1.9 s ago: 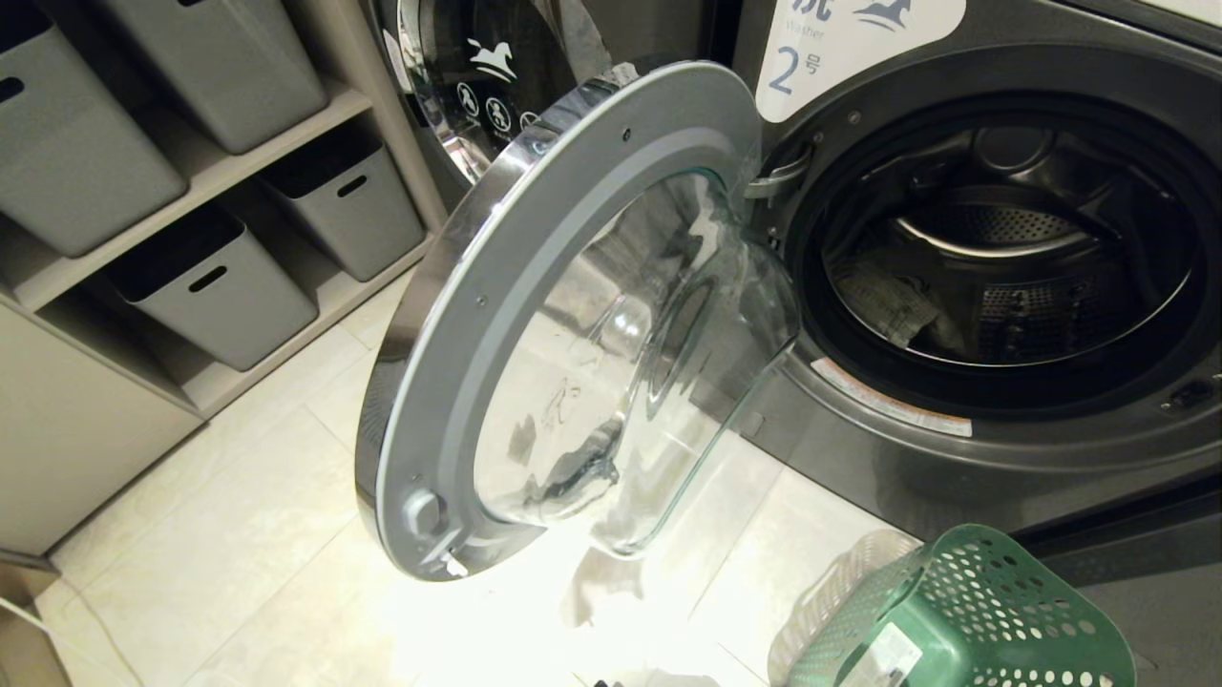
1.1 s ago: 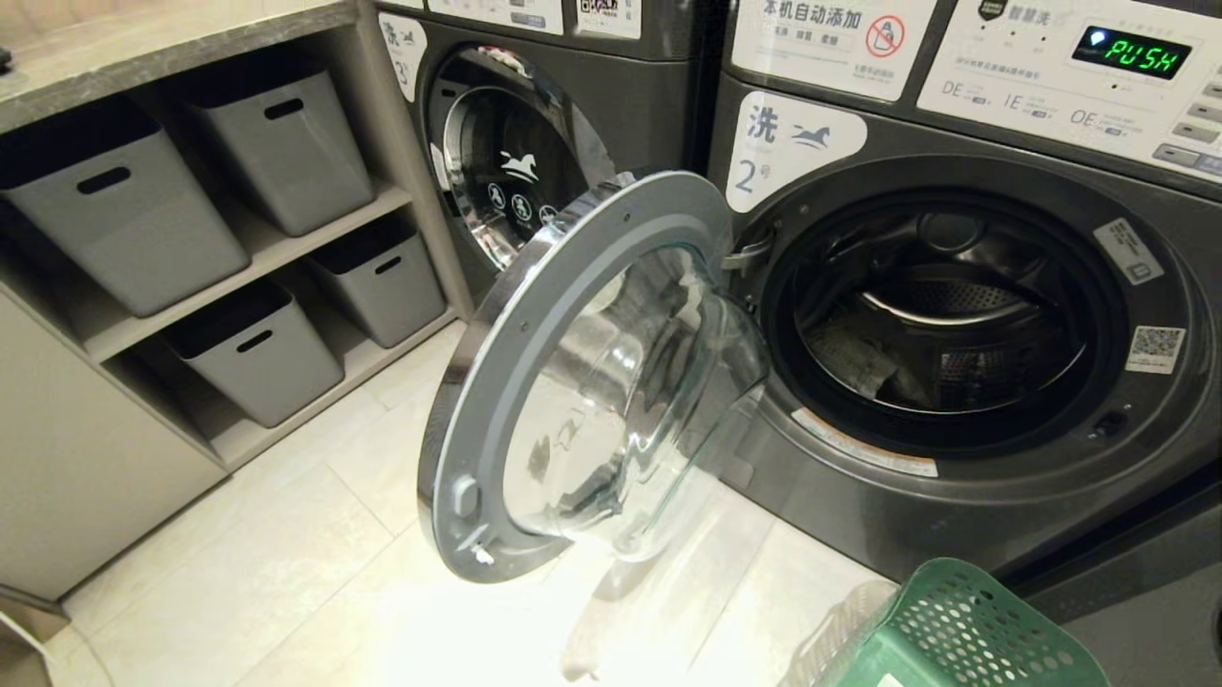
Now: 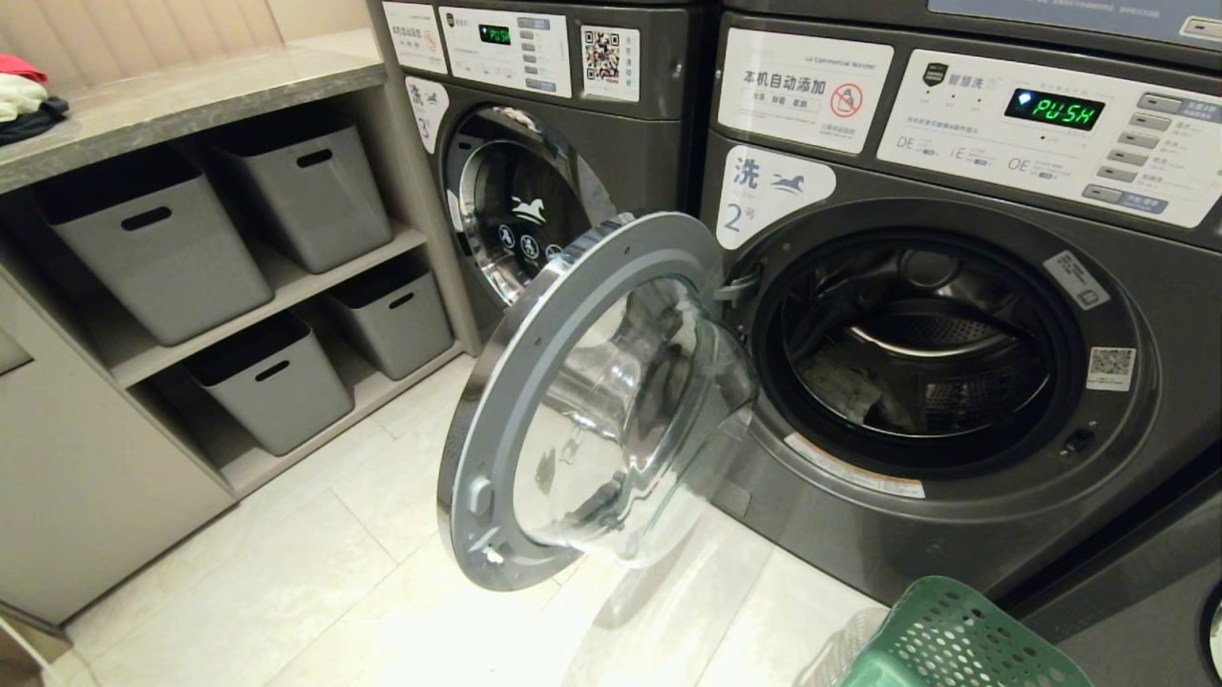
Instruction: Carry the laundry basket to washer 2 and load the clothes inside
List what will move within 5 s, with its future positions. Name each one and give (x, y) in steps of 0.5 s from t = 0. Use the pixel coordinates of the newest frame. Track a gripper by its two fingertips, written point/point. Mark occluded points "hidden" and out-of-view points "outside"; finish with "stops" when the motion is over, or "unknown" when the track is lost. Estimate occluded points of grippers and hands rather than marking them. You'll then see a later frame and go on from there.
round glass washer door: (592, 401) (533, 411) (357, 458) (206, 508) stops

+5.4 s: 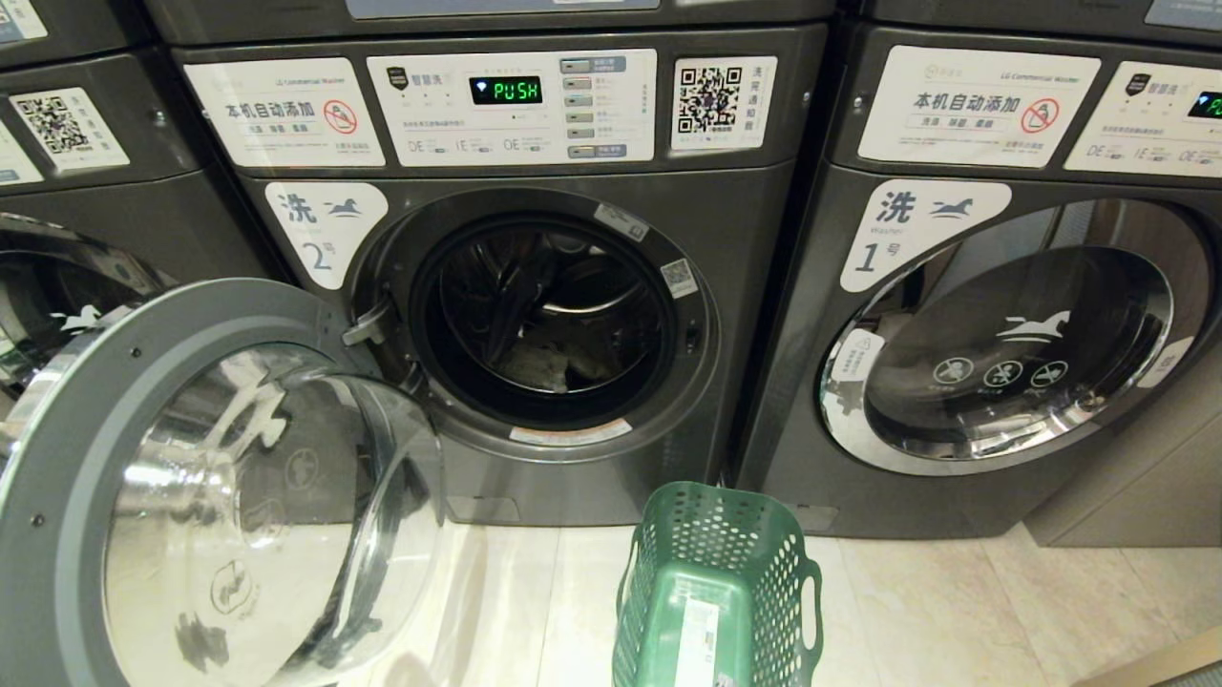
round glass washer door: (212, 510) (276, 506) (410, 473) (489, 425) (515, 391) (519, 384) (525, 370) (533, 350) (535, 340) stops
robot's left gripper: (1, 445)/(2, 440) (86, 481)/(87, 476) (174, 465)/(175, 460) (334, 432)/(336, 428) (448, 387)/(451, 386) (534, 378)/(537, 378) (608, 354)/(610, 355) (633, 294)/(635, 294) (626, 286)/(628, 286) (624, 305)/(626, 306) (627, 306)/(630, 306)

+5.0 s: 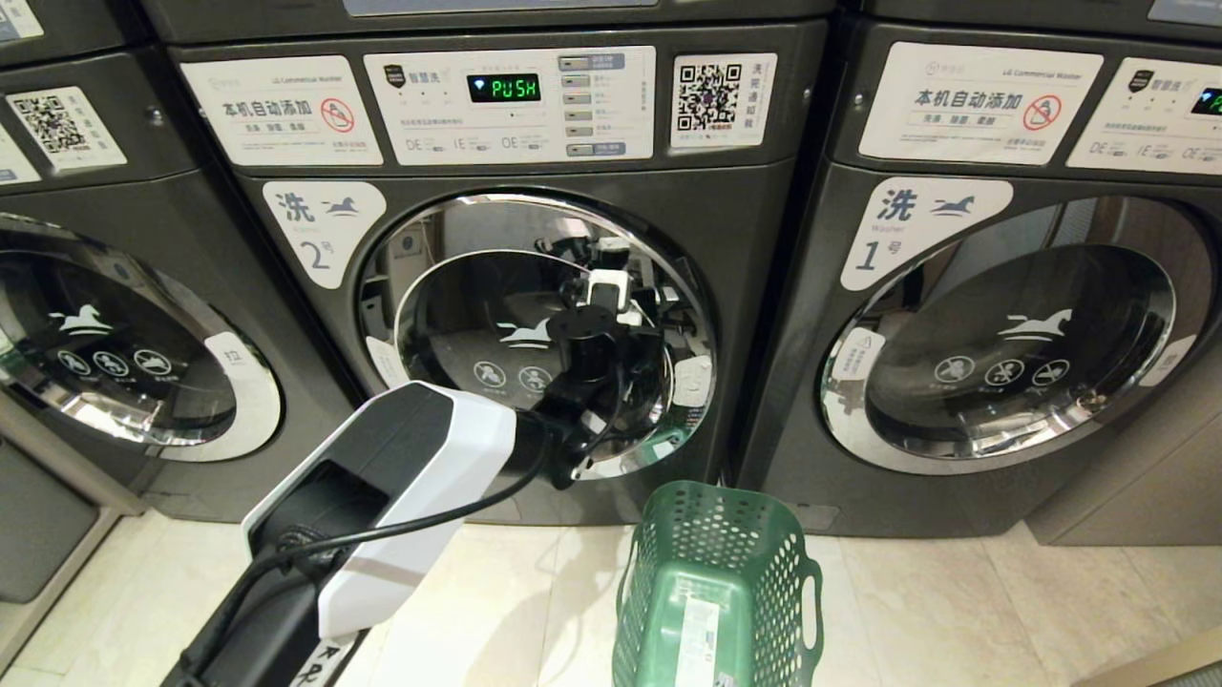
robot's left gripper: (627, 306)/(630, 306) (629, 304)/(632, 304) (633, 308)/(636, 308) (632, 310)/(634, 310) (632, 312)/(634, 312) (638, 320)/(641, 320) (639, 315)/(641, 315) (633, 280)/(636, 280) (634, 216)/(637, 216) (634, 195)/(637, 195) (626, 176)/(629, 176)
robot's right gripper: outside outside (1025, 435)/(1027, 435) (799, 481)/(801, 480) (705, 443)/(707, 442) (692, 403)/(694, 403) (691, 371)/(694, 370) (708, 350)/(710, 350) (715, 349)/(717, 349) (704, 331)/(706, 331) (683, 332)/(686, 331)

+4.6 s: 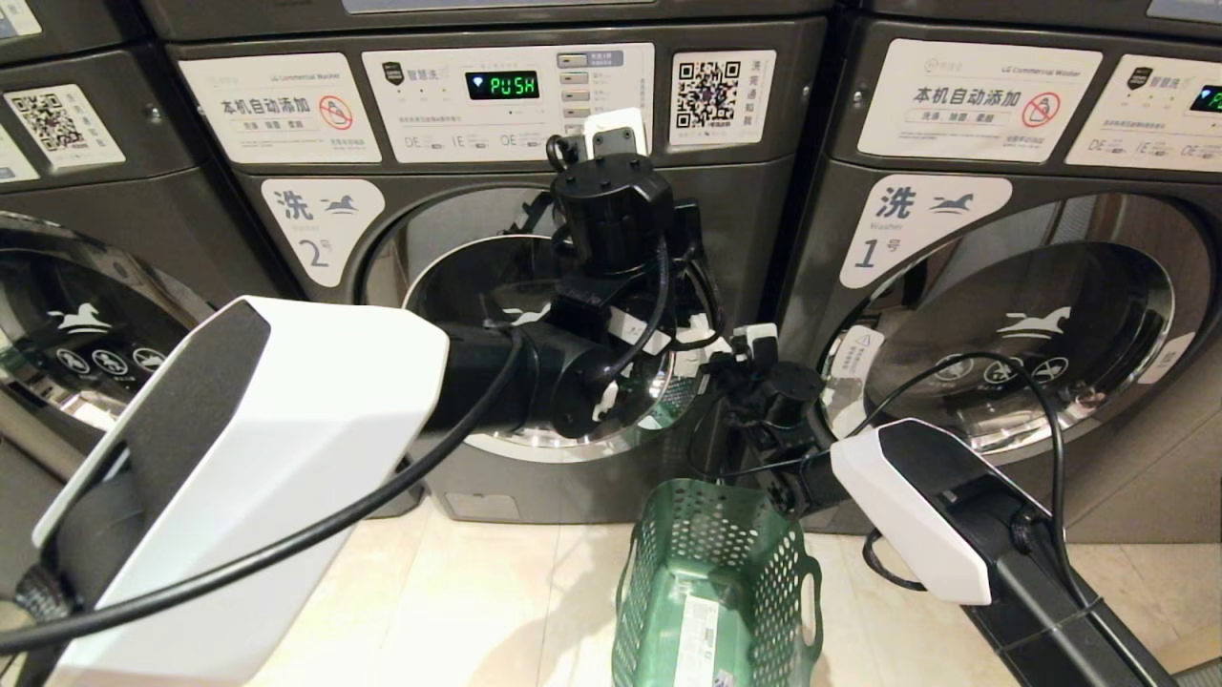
robot's left gripper: (633, 192)/(637, 192) (624, 174)/(627, 173) (622, 169)/(626, 168) (622, 164)/(626, 164) (620, 163)/(624, 162) (615, 155)/(619, 154) (609, 141)/(613, 140) (608, 145)/(612, 144) (605, 139)/(608, 138) (603, 134)/(607, 133) (586, 155)/(589, 154)
robot's right gripper: (699, 330)/(702, 330) (686, 332)/(688, 332) (696, 334)/(698, 333) (700, 348)/(703, 347) (692, 353)/(694, 353) (687, 348)/(689, 348) (684, 349)/(686, 349) (686, 353)/(688, 352) (688, 349)/(690, 349) (699, 337)/(701, 336) (707, 371)/(710, 370)

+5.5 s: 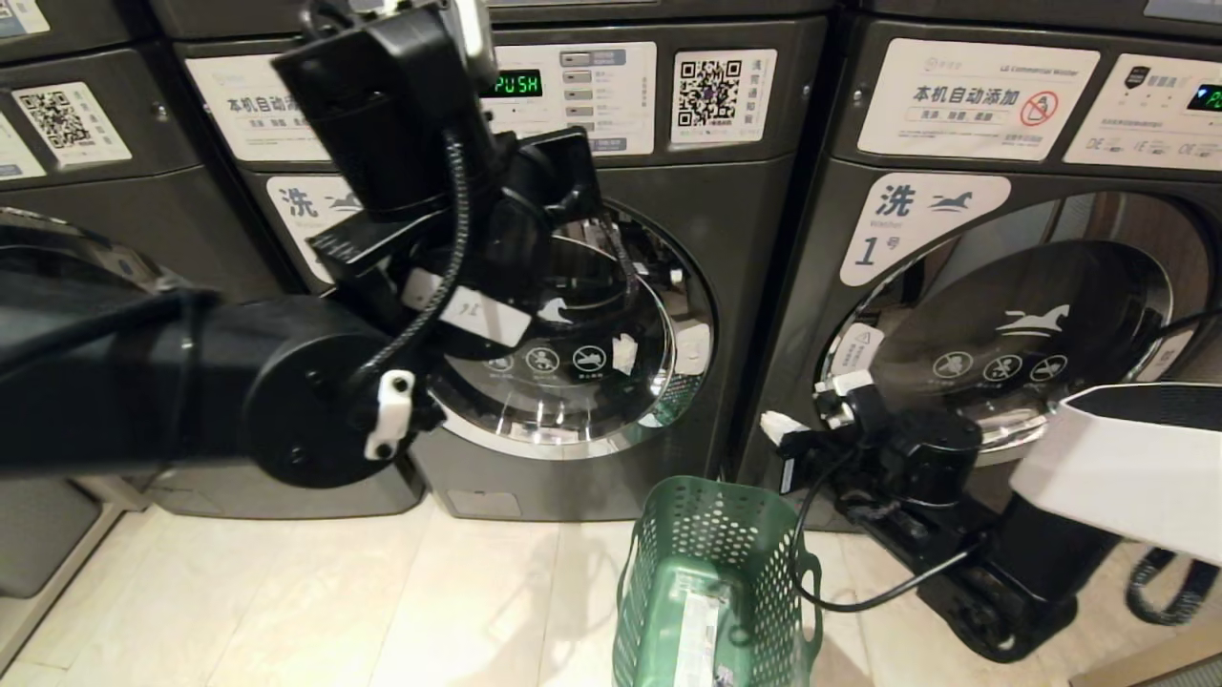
robot's left gripper: (520, 140)/(524, 140) (350, 234)/(355, 234) (182, 262)/(187, 261) outside outside outside outside outside outside stops
robot's right gripper: (768, 417)/(770, 416) (904, 476)/(908, 476) (1040, 462)/(1044, 462) (1143, 561)/(1148, 560) outside outside outside outside outside stops

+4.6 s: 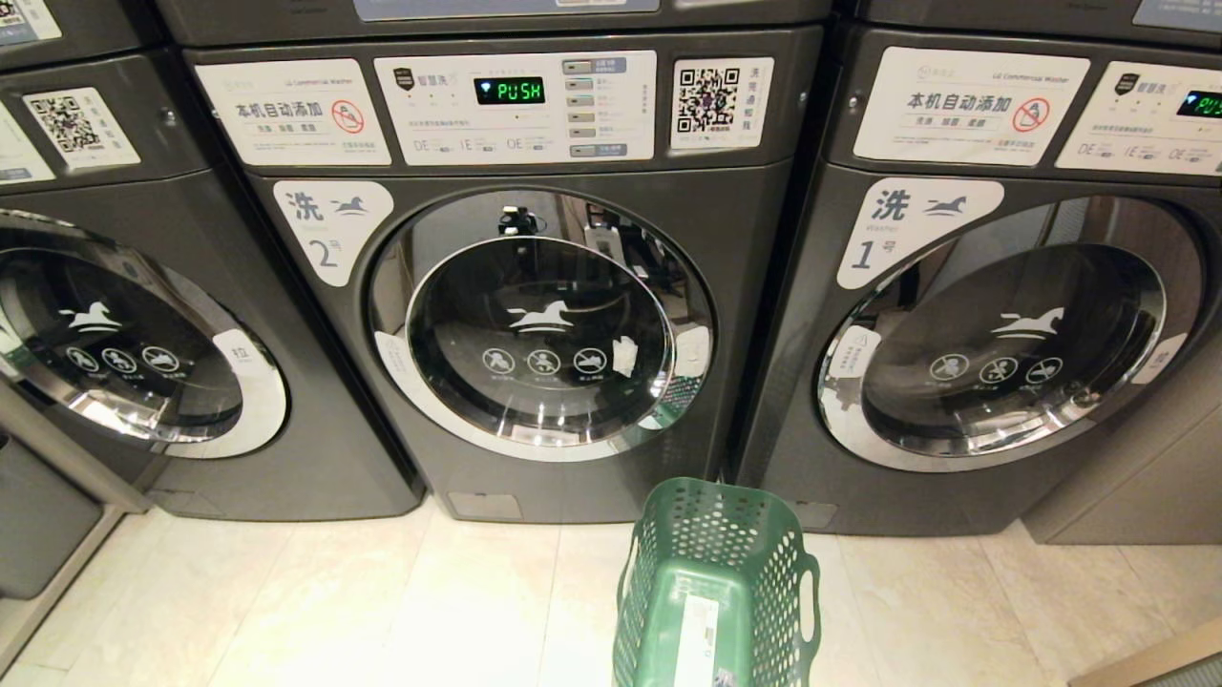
round glass washer door: (538, 324) (538, 324) (532, 299) (523, 262) (515, 233) stops
robot's right gripper: outside outside outside outside outside outside (831, 377)/(834, 376) (748, 392)/(751, 391) (726, 348)/(729, 347) (729, 302)/(732, 301) (714, 282)/(717, 281)

